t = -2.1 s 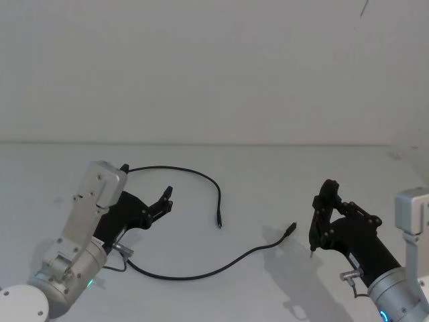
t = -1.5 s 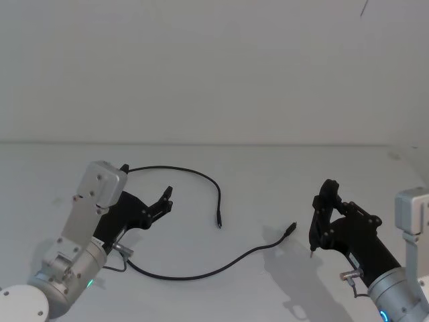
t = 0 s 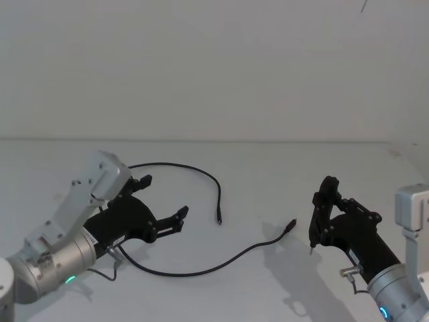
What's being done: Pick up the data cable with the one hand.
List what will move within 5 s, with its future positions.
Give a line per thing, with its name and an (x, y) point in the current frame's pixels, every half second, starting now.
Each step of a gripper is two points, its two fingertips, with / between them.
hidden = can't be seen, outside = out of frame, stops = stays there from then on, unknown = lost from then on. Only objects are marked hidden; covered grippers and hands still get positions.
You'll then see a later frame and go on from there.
black test pen: (319, 219) (319, 219) (319, 219) (319, 219) (319, 219) (319, 219) (319, 219) (319, 219) (319, 218) (319, 205) (327, 179)
robot's left gripper: (152, 178)/(187, 210) (182, 199)/(211, 234) (205, 208)/(233, 242) (211, 206)/(241, 238) (230, 215)/(258, 249) (236, 223)/(263, 257) (242, 230)/(261, 254) (247, 239)/(254, 247) (249, 242)/(250, 244) (255, 237)/(256, 239) (256, 227)/(257, 230)
robot's right gripper: (318, 200)/(331, 196) (318, 200)/(331, 196) (318, 200)/(331, 196) (318, 200)/(331, 196) (318, 200)/(331, 196) (318, 200)/(331, 196) (318, 200)/(331, 196) (318, 200)/(331, 196) (318, 200)/(331, 196) (316, 188)/(329, 184) (322, 159)/(336, 154)

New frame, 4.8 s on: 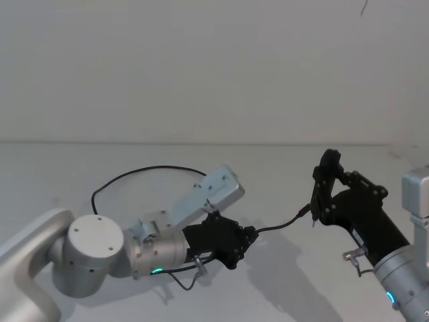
black test pen: (321, 188) (336, 166) (343, 150) (340, 148) (338, 151) (335, 153) (333, 154) (331, 153) (330, 154) (337, 156) (338, 156)
robot's right gripper: (318, 170)/(332, 165) (332, 144)/(347, 139) (344, 134)/(359, 129) (337, 131)/(352, 126) (340, 130)/(354, 126) (335, 134)/(349, 130) (330, 137)/(344, 132) (328, 135)/(342, 129) (322, 136)/(337, 130) (332, 138)/(347, 132) (335, 138)/(350, 133)

